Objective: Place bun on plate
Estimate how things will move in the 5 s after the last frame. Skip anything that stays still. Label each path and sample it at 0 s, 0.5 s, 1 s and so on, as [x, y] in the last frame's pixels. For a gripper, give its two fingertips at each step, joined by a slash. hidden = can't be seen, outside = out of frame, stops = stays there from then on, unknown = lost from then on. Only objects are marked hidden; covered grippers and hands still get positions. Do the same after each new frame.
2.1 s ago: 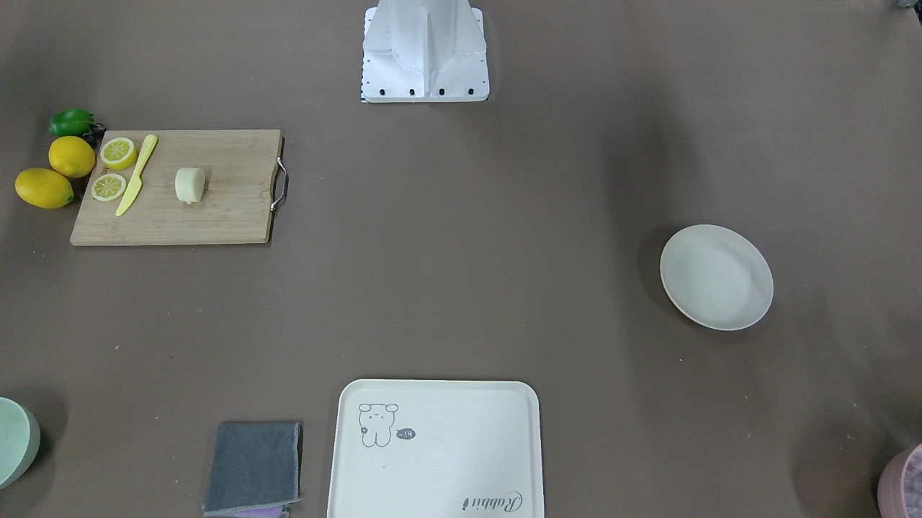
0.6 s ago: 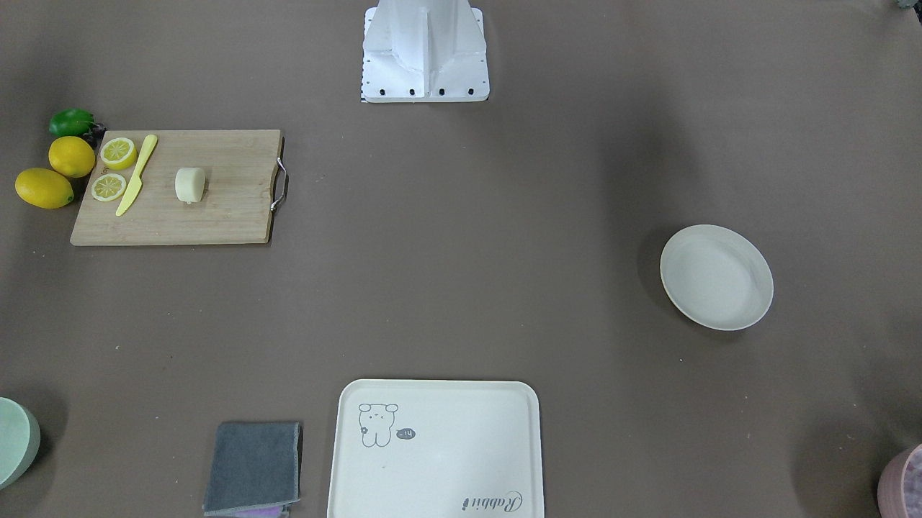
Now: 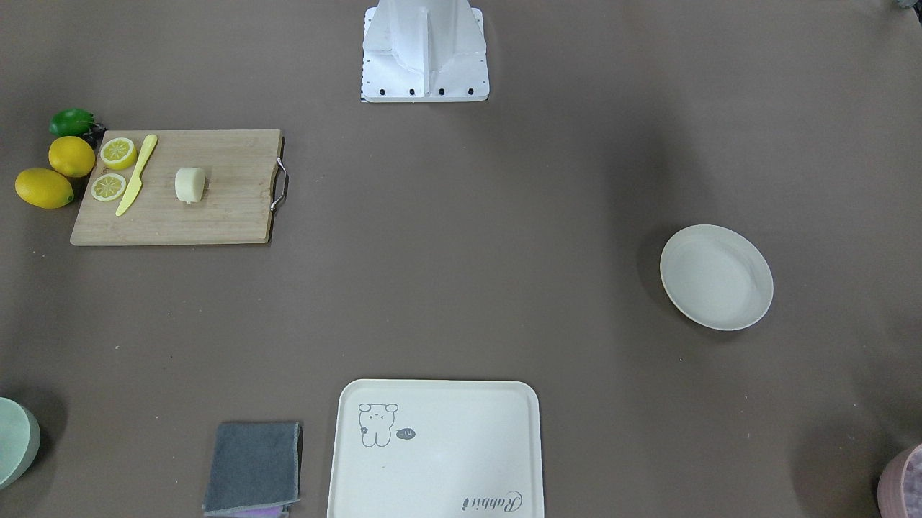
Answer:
round white plate: [716, 276] [716, 276] [716, 276] [716, 276] [716, 276] [716, 276] [710, 277] [670, 283] [599, 276] [488, 252] [445, 245]
robot's left gripper: outside outside [920, 240]/[864, 230] [843, 265]/[797, 257] [802, 278]/[760, 270] [780, 277]/[745, 269] [757, 276]/[749, 274] [733, 283]/[731, 283] [637, 269]/[635, 269] [533, 245]/[530, 245] [486, 236]/[484, 236]
robot's right gripper: outside outside outside [4, 210]/outside [38, 213]/outside stops

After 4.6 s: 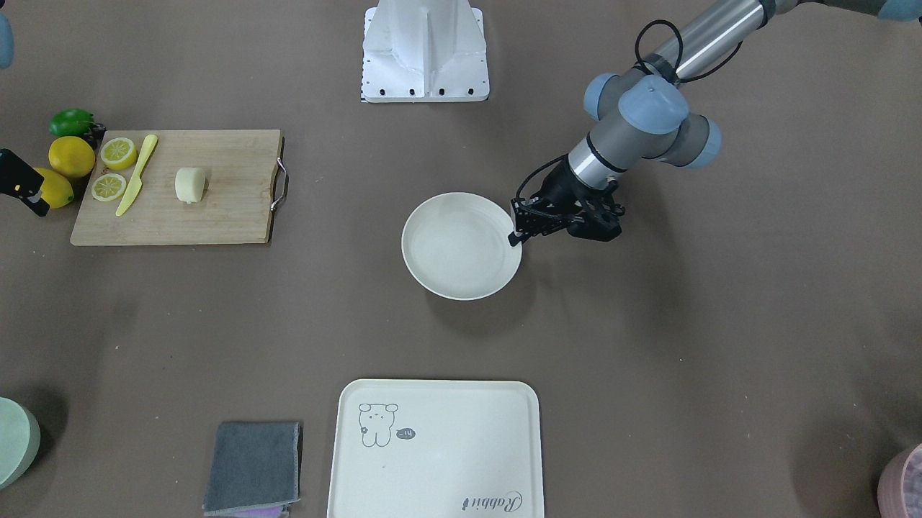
round white plate: [461, 246] [440, 245] [426, 245] stops
pale steamed bun: [190, 184] [190, 184] [190, 184] [190, 184] [190, 184] [192, 184] [194, 184] [220, 189] [304, 208] [388, 227] [455, 242]
robot's left gripper: [515, 243]/[513, 242] [483, 234]/[481, 234] [498, 226]/[469, 221] [591, 235]/[545, 230] [785, 249]/[730, 241] [881, 247]/[821, 239] stops
robot's right gripper: [38, 212]/outside [38, 212]/outside [53, 210]/outside [125, 203]/[71, 207] [186, 196]/[136, 196] [212, 184]/[163, 185] [208, 182]/[175, 183] [214, 185]/[207, 186] [314, 203]/[306, 203] [421, 229]/[409, 228] [449, 229]/[408, 225]

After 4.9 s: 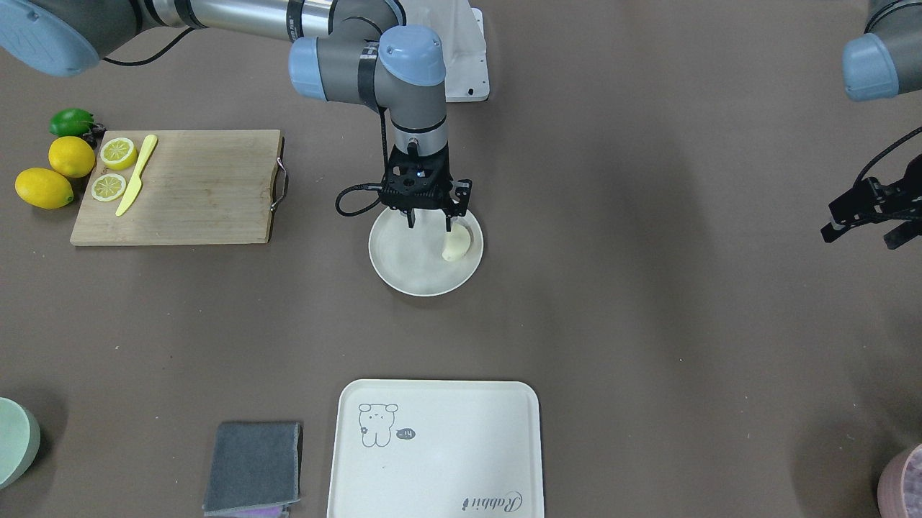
robot's left gripper: [885, 244]/[827, 237] [896, 242]/[837, 236] outside outside outside stops
robot's right gripper: [445, 231]/[412, 227] [454, 228]/[404, 223] [441, 242]/[389, 237] [352, 268]/[295, 265] [152, 271]/[86, 274] outside outside outside outside outside outside

